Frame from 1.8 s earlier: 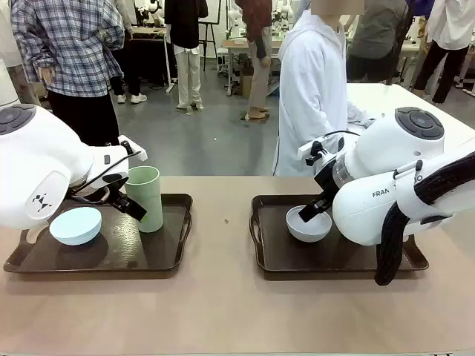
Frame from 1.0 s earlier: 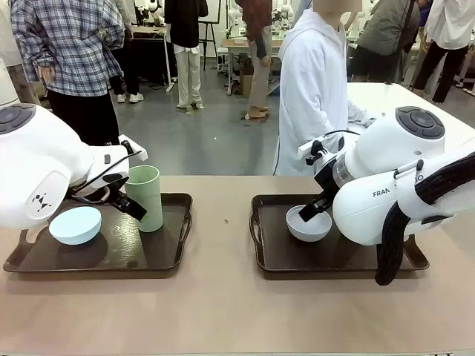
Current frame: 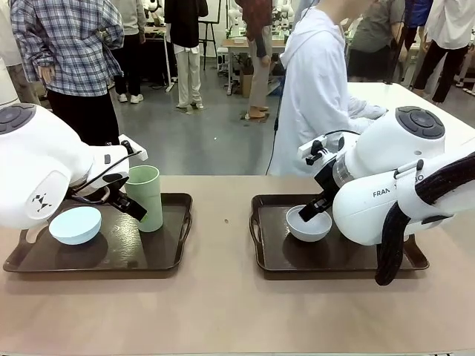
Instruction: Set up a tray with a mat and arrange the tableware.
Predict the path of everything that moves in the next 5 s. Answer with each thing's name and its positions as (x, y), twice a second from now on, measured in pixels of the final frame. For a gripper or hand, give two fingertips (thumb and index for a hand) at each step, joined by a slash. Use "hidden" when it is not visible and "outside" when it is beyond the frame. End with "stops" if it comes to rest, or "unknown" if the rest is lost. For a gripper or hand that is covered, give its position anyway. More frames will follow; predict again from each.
teal cloth mat: hidden hidden hidden hidden hidden (390, 102) (387, 105) (381, 110) (375, 115) (355, 128) (333, 142)
hand on the left: outside outside outside outside outside (405, 105)/(408, 112) (397, 106)/(400, 114) (383, 108)/(386, 116) (369, 110)/(372, 119) (346, 121)/(345, 129) (319, 133)/(315, 140)
hand on the right: outside outside outside outside outside (387, 89)/(392, 90) (384, 92)/(389, 93) (379, 97)/(384, 99) (374, 102)/(379, 105) (361, 115)/(367, 118) (346, 129)/(353, 132)
robot's left gripper: (143, 218)/(118, 203) (129, 237)/(103, 219) (120, 246)/(91, 229) (122, 244)/(94, 229) (73, 196)/(58, 201) (12, 181)/(8, 203) (11, 186)/(5, 208) stops
robot's right gripper: (328, 202)/(303, 218) (330, 220)/(301, 237) (374, 245)/(335, 266) (376, 242)/(337, 260) (442, 216)/(409, 206) outside outside stops

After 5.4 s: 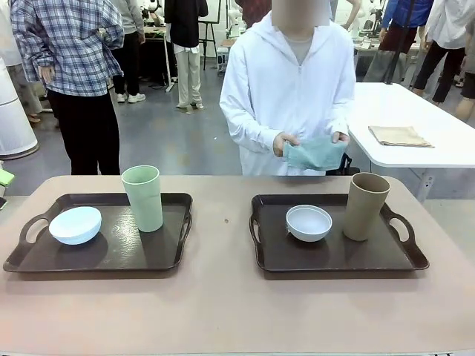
teal cloth mat: (315, 154) (313, 162) (318, 165) (319, 165) (315, 163) (305, 160) (298, 154) (295, 149) (298, 149) (300, 150) (303, 150)
hand on the left: (298, 143)/(291, 150) (295, 150)/(286, 154) (301, 152)/(292, 156) (301, 150)/(292, 155) (296, 150)/(287, 154) (286, 145)/(278, 151) (286, 126)/(281, 133) (295, 121)/(287, 128) (300, 121)/(293, 129) (305, 120)/(299, 130) (310, 120)/(305, 131)
hand on the right: (334, 141)/(342, 144) (342, 150)/(350, 154) (347, 153)/(355, 156) (348, 151)/(355, 156) (344, 149)/(353, 154) (334, 147)/(342, 152) (330, 156)/(328, 165) (301, 119)/(304, 128) (305, 121)/(307, 129) (310, 122)/(310, 131) (315, 124)/(313, 132)
robot's left gripper: (11, 184)/(5, 206) (11, 184)/(4, 206) (11, 184)/(4, 206) (11, 184)/(4, 206) (11, 184)/(5, 206) (43, 167)/(30, 176) (123, 146)/(99, 143) (179, 155)/(152, 148) (175, 149)/(148, 142) (240, 154)/(210, 146) (269, 169)/(237, 160)
robot's right gripper: outside outside outside outside outside outside (461, 164)/(438, 153) (435, 162)/(413, 164) (434, 155)/(415, 161) (417, 149)/(417, 173) (393, 174)/(405, 195)

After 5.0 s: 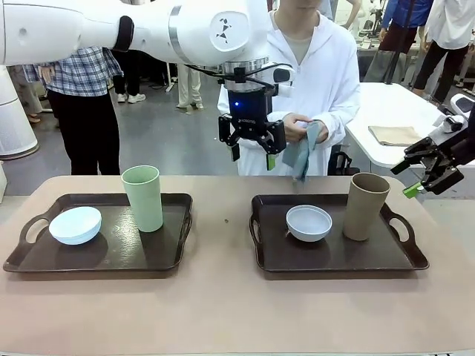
brown cup: (365, 206) (365, 206) (365, 206) (364, 206) (362, 205) (361, 205) (358, 206) (354, 208) stops
teal cloth mat: (303, 150) (306, 151) (308, 152) (315, 152) (325, 151) (334, 150) (331, 152) (320, 157) (315, 159) (319, 154) (314, 158)
hand on the left: (310, 120)/(305, 131) (305, 122)/(301, 131) (300, 124)/(298, 132) outside outside outside outside outside outside outside outside
hand on the right: (315, 124)/(313, 132) (317, 123)/(317, 130) (318, 123)/(321, 128) (330, 122)/(334, 127) (348, 122)/(353, 127) (365, 122)/(373, 127) (354, 115)/(360, 121) (324, 105)/(326, 111) (308, 99)/(308, 105) (319, 96)/(319, 102) (325, 102)/(323, 108)
robot's left gripper: (269, 169)/(237, 160) (267, 166)/(235, 158) (272, 177)/(237, 170) (293, 191)/(255, 190) (291, 192)/(254, 192) (287, 199)/(252, 200) (288, 205)/(253, 207) (294, 214)/(260, 216) (303, 224)/(269, 225) (304, 227)/(269, 228) (300, 224)/(267, 225)
robot's right gripper: (393, 174)/(405, 195) (396, 171)/(407, 193) (398, 188)/(410, 207) (397, 192)/(406, 209) (392, 191)/(401, 207) (374, 194)/(380, 209) (366, 196)/(373, 211) (361, 207)/(374, 225) (353, 206)/(366, 225) (347, 208)/(357, 227) (341, 204)/(350, 223)

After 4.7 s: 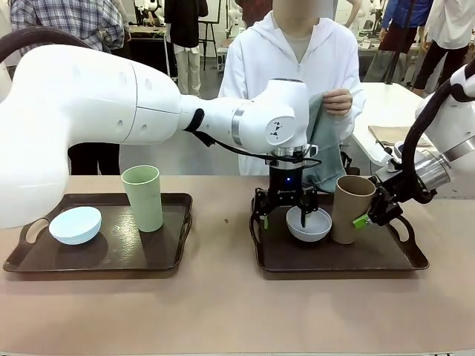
pale gray bowl: (309, 223) (308, 223) (307, 223) (307, 222) (302, 225) (304, 194) (307, 162) stops
brown cup: (352, 210) (349, 207) (348, 206) (347, 205) (357, 203) (392, 174) (416, 143) stops
teal cloth mat: (321, 150) (310, 164) (308, 168) (310, 165) (311, 165) (316, 140) (318, 114) (314, 125) (322, 175) (329, 207) (336, 233)
hand on the left: outside outside outside (308, 121)/(303, 126) (306, 124)/(301, 128) (274, 95)/(272, 100) (244, 58)/(246, 62) (250, 79)/(249, 87) (260, 169)/(256, 178) (259, 196)/(253, 205) (255, 203)/(247, 214)
hand on the right: (324, 94)/(324, 100) (325, 108)/(323, 112) (305, 112)/(306, 119) (307, 116)/(310, 122) (308, 118)/(312, 124) (347, 92)/(346, 99) (379, 56)/(373, 64) (385, 79)/(380, 87) (396, 170)/(392, 176) (398, 197)/(400, 205) (397, 203)/(407, 215)
robot's left gripper: (302, 226)/(268, 227) (300, 223)/(267, 224) (297, 222)/(281, 223) (292, 226)/(284, 226) (284, 225)/(282, 225) (278, 203)/(276, 203) (281, 162)/(279, 162) stops
robot's right gripper: (343, 206)/(353, 225) (341, 204)/(349, 223) (338, 215)/(340, 219) (338, 211)/(343, 221) (345, 207)/(351, 223) (388, 181)/(400, 196) (402, 149)/(415, 166) stops

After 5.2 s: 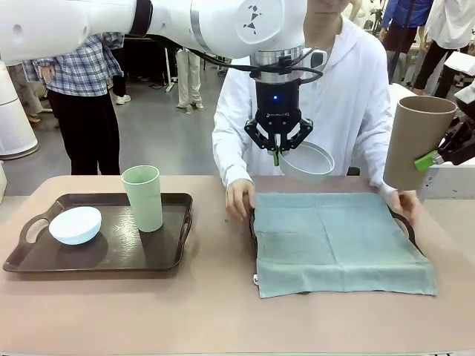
pale gray bowl: (307, 162) (306, 163) (305, 164) (303, 171) (296, 198) (298, 201) (299, 207) (301, 213) (302, 217) stops
brown cup: (418, 142) (415, 145) (411, 148) (402, 158) (373, 186) (371, 188) (367, 194) (363, 201) (360, 207) stops
hand on the left: (254, 206)/(245, 217) (251, 195)/(243, 204) (247, 184)/(241, 190) (245, 175)/(239, 179) (244, 176)/(238, 180) (245, 177)/(239, 180) outside outside outside (373, 147)/(377, 152) (412, 136)/(417, 143)
hand on the right: (397, 206)/(410, 220) outside outside outside outside outside outside outside (350, 132)/(357, 132) (369, 117)/(377, 116) (376, 122)/(383, 121)
robot's left gripper: (280, 164)/(278, 164) (280, 164)/(278, 164) (280, 164)/(278, 164) (278, 174)/(276, 174) (278, 205)/(276, 205) (279, 206)/(278, 206) (284, 216)/(283, 216) (281, 218)/(280, 218) (296, 218)/(269, 217) (293, 214)/(270, 214) (293, 201)/(260, 200)
robot's right gripper: (402, 149)/(415, 166) (401, 149)/(414, 166) (401, 149)/(414, 166) (387, 167)/(397, 183) (362, 189)/(369, 205) (361, 192)/(368, 207) (354, 204)/(363, 219) (350, 208)/(359, 222) (352, 208)/(362, 225) (361, 210)/(373, 227) (388, 205)/(393, 219)

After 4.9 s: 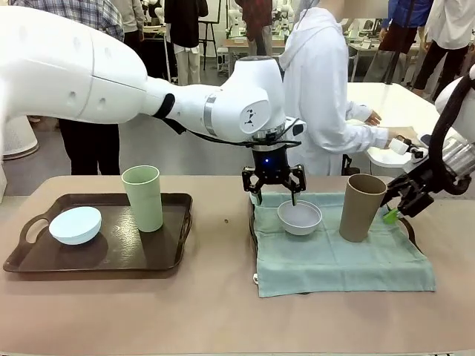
beige cloth mat: (400, 136) (400, 136) (396, 135) (386, 128) (376, 125) (361, 131) (307, 135) (259, 138) (217, 139) (175, 140) (138, 143)
hand on the left: (412, 133)/(419, 141) (410, 144)/(412, 149) outside outside (377, 124)/(380, 132) (345, 126)/(346, 134) (289, 127)/(287, 134) (241, 126)/(237, 133) (205, 125)/(200, 130) (169, 123)/(163, 127) (135, 126)/(128, 128)
hand on the right: (373, 122)/(381, 120) (385, 123)/(391, 124) (387, 120)/(395, 121) (377, 109)/(386, 108) (371, 111)/(378, 112) (369, 119)/(374, 120) (322, 124)/(328, 127) (276, 128)/(282, 133) (232, 134)/(236, 140) (188, 140)/(190, 147) (151, 148)/(151, 154)
robot's left gripper: (294, 203)/(261, 202) (276, 185)/(240, 180) (234, 154)/(196, 141) (230, 146)/(190, 134) (231, 148)/(192, 136) (231, 148)/(192, 136) (221, 149)/(182, 139) (146, 141)/(109, 140) (112, 136)/(82, 156) (74, 127)/(54, 161) (73, 130)/(52, 163)
robot's right gripper: (379, 206)/(386, 220) (423, 198)/(414, 207) (418, 141)/(392, 150) (424, 135)/(394, 144) (424, 133)/(394, 142) (424, 133)/(394, 142) (434, 140)/(405, 148) (465, 169)/(439, 168) outside outside outside

